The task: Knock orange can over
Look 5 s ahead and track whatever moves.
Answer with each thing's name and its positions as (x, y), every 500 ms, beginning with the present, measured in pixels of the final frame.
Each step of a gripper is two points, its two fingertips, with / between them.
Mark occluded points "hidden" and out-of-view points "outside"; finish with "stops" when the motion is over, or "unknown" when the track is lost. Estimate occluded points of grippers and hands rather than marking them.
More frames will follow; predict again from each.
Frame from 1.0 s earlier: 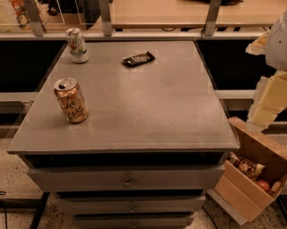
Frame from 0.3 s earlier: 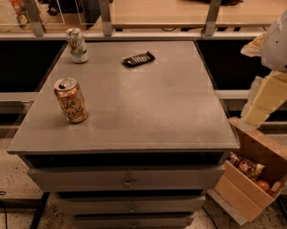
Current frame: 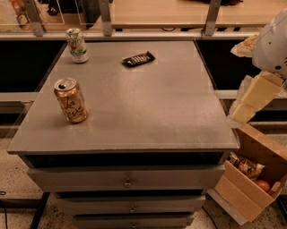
robot gripper: (232, 124)/(232, 51) (192, 118)/(196, 45) (146, 117)/(149, 42) (143, 115)/(148, 41) (141, 114)/(146, 39) (119, 114)/(128, 52) (100, 111)/(113, 59) (88, 111)/(102, 62) (78, 113)/(92, 66) (70, 117)/(84, 71) (62, 117)/(73, 76)

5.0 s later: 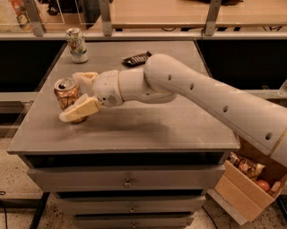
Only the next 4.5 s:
orange soda can: (71, 101) (72, 100) (75, 98) (86, 93) (96, 88) (105, 92) (116, 95) (122, 95) (122, 96) (120, 98)
robot gripper: (62, 117)/(73, 76) (60, 108)/(68, 82) (64, 106)/(70, 81) (77, 103)/(78, 79) (90, 101)/(87, 76) (101, 107)/(98, 82) (115, 111)/(113, 87) (121, 111)/(118, 88) (126, 117)/(119, 82) (128, 124)/(119, 75)

